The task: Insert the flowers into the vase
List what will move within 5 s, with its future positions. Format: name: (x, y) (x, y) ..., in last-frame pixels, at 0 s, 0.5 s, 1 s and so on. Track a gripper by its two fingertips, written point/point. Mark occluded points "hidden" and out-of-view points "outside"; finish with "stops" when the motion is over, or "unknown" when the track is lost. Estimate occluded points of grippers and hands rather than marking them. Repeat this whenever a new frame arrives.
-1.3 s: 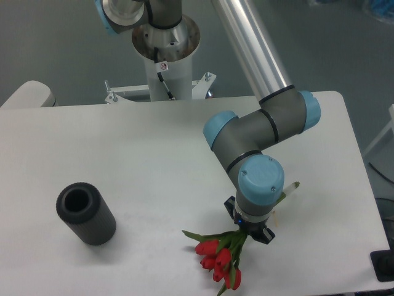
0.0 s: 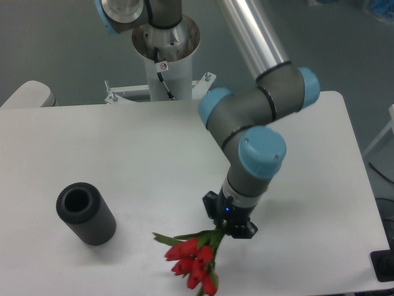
red tulip bouquet: (204, 251) (143, 250) (86, 235) (50, 205) (37, 187) (36, 189) (43, 204) (51, 209) (56, 204) stops
gripper: (220, 231)/(220, 231) (162, 235)/(162, 235) (102, 226)/(102, 226) (60, 198)/(60, 198) (47, 185)/(46, 184) (49, 188)/(48, 185) (62, 212)/(58, 197) (71, 218)/(64, 198) (93, 219)/(78, 182) (128, 213)/(107, 177) (198, 227)/(170, 199)

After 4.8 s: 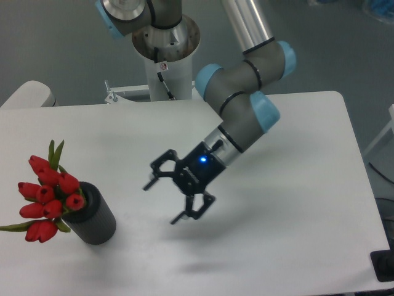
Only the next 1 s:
gripper: (175, 222)/(150, 191) (237, 241)/(206, 218) (258, 239)/(228, 216)

